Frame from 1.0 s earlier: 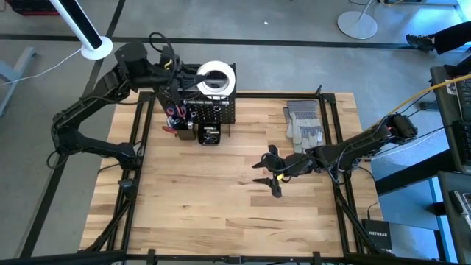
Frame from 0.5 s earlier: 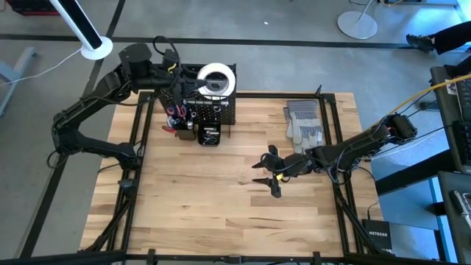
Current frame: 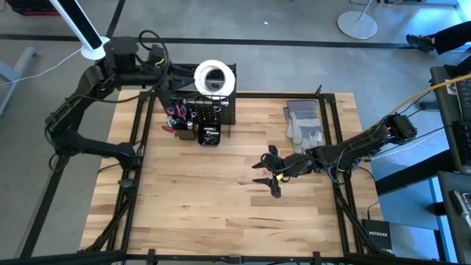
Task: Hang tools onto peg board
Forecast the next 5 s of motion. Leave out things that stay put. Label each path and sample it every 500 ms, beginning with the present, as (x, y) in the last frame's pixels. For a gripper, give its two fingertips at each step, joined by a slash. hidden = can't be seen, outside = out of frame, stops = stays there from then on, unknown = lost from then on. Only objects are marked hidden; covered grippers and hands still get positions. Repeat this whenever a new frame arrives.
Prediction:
robot's left gripper: (194, 74)/(196, 80) (167, 89)/(167, 95) (168, 130)/(167, 131) (182, 143)/(182, 143) (182, 147)/(182, 147) (181, 147)/(181, 147) (181, 148)/(181, 148) (184, 149)/(184, 149) stops
robot's right gripper: (252, 180)/(252, 168) (255, 178)/(255, 166) (257, 171)/(257, 167) (259, 167)/(259, 167) (273, 163)/(273, 163) (285, 158)/(285, 157) (292, 152)/(292, 152) stops

